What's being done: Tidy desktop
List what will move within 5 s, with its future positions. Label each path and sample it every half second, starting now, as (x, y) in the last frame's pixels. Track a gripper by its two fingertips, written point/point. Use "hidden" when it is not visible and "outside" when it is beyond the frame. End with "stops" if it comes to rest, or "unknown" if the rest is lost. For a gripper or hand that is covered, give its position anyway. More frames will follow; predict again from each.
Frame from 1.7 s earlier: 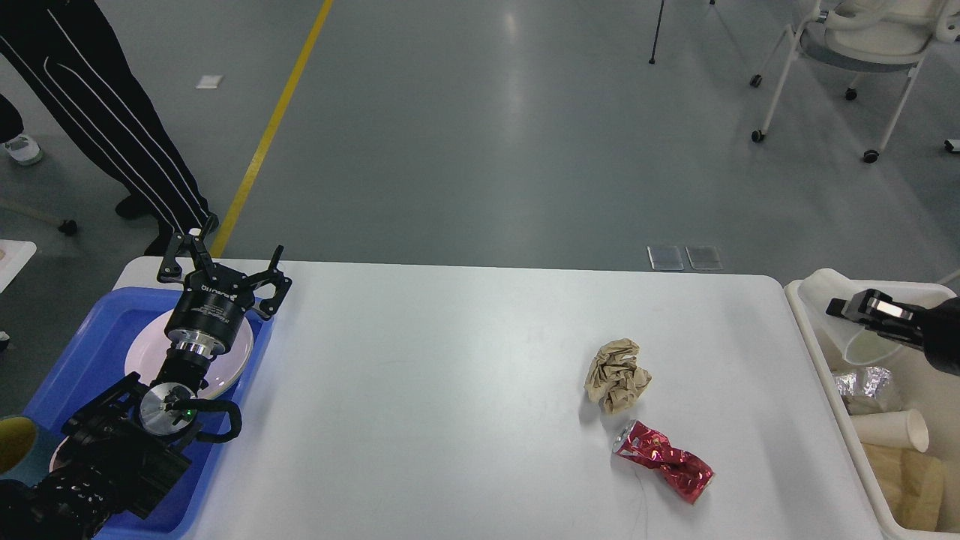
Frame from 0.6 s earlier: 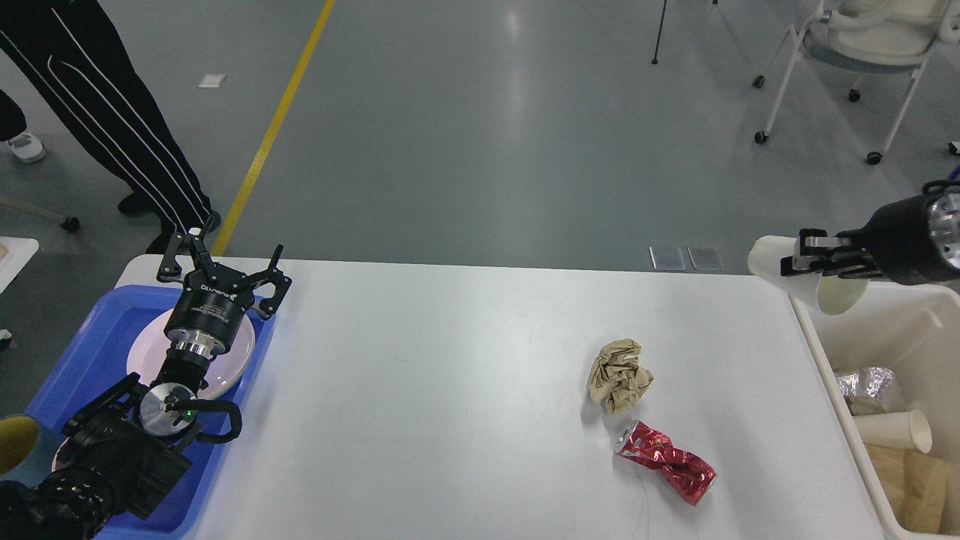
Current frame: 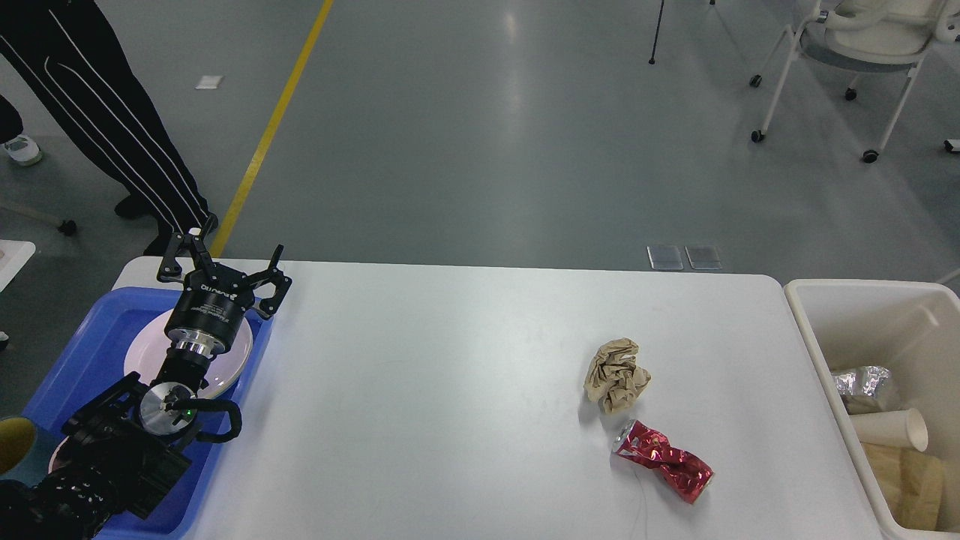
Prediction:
crushed red can: (663, 461) (663, 461) (663, 461) (663, 461) (663, 461) (663, 461) (663, 461) (663, 462) (670, 471) (704, 437) (659, 342)
robot's right gripper: outside (935, 370)/outside (931, 341)/outside (806, 223)/(856, 254) (631, 299)/(692, 296) (578, 368)/(633, 372) (593, 437)/(637, 406) (631, 473)/(673, 442) (650, 457)/(650, 457) (672, 418)/(672, 418) (712, 288)/(712, 288)

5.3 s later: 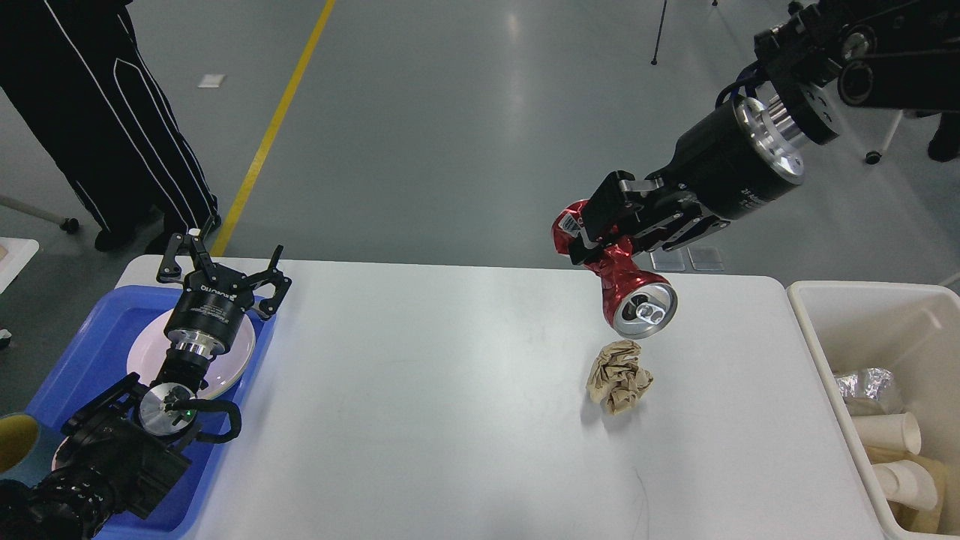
crushed red can: (617, 272) (777, 291) (927, 356) (942, 407) (908, 431) (902, 441) stops
robot's right gripper: (583, 261)/(583, 261) (761, 245)/(761, 245) (947, 347)/(947, 347) (948, 354)/outside (917, 327)/outside (759, 169)/(817, 192) (579, 271)/(644, 267) (540, 236)/(605, 239) (566, 217)/(630, 226) (563, 270)/(622, 285) (571, 335)/(626, 345)

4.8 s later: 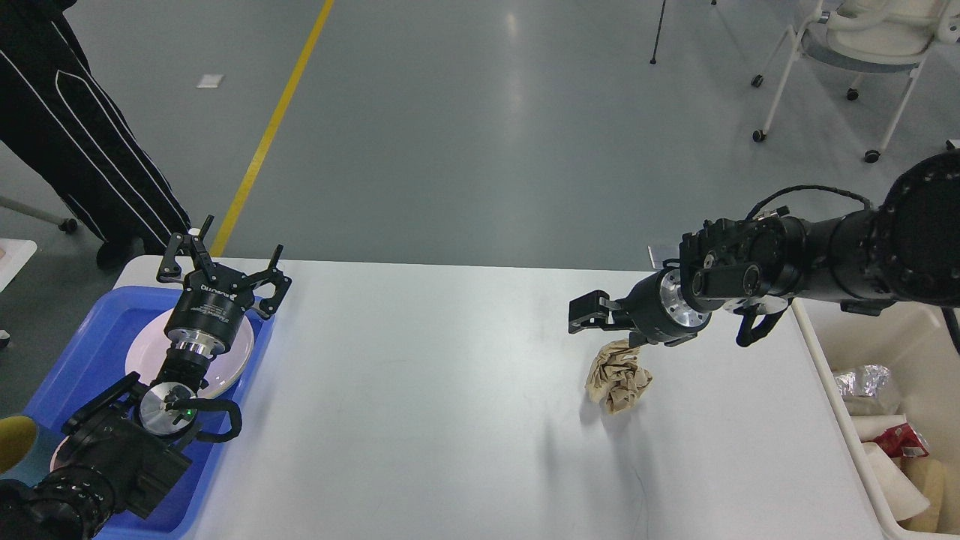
crushed red can: (902, 441) (902, 441) (902, 441) hidden (902, 441) (902, 441) (902, 441) (902, 441) (902, 441) (902, 441) (883, 434)
crumpled brown paper ball: (618, 376) (621, 375) (626, 364) (633, 359) (650, 314) (658, 266) (780, 188) (932, 282) (953, 331) (953, 336) hidden
robot's right gripper: (569, 326)/(624, 338) (575, 351)/(629, 359) (605, 361)/(654, 366) (636, 374)/(636, 374) (659, 345)/(659, 345) (646, 284)/(646, 284) (758, 195)/(758, 195) (952, 311)/(952, 311) (952, 354)/(952, 354) (930, 333)/outside (954, 329)/outside

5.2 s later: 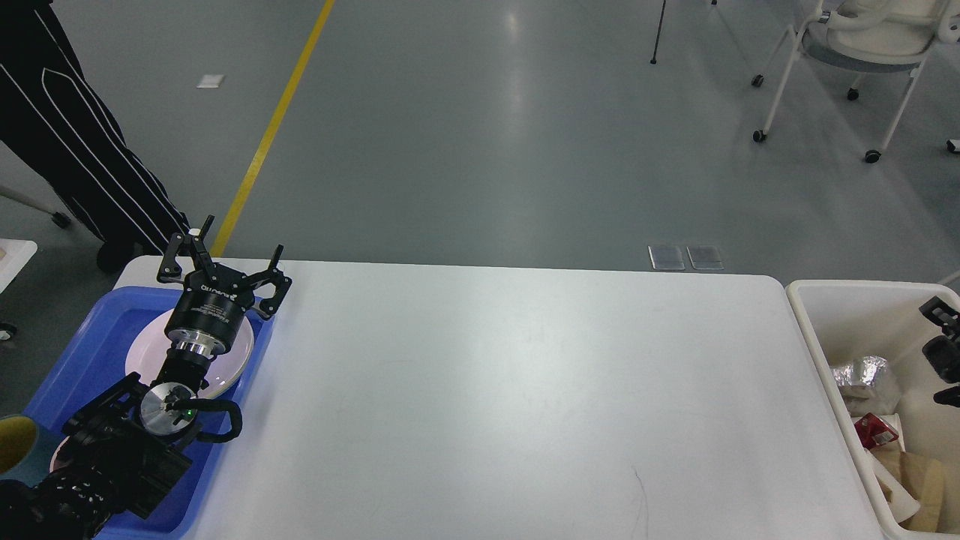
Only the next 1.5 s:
robot's right gripper: (951, 312)/outside (856, 154)/(891, 207) (778, 147)/(737, 198) (764, 167)/(718, 208)

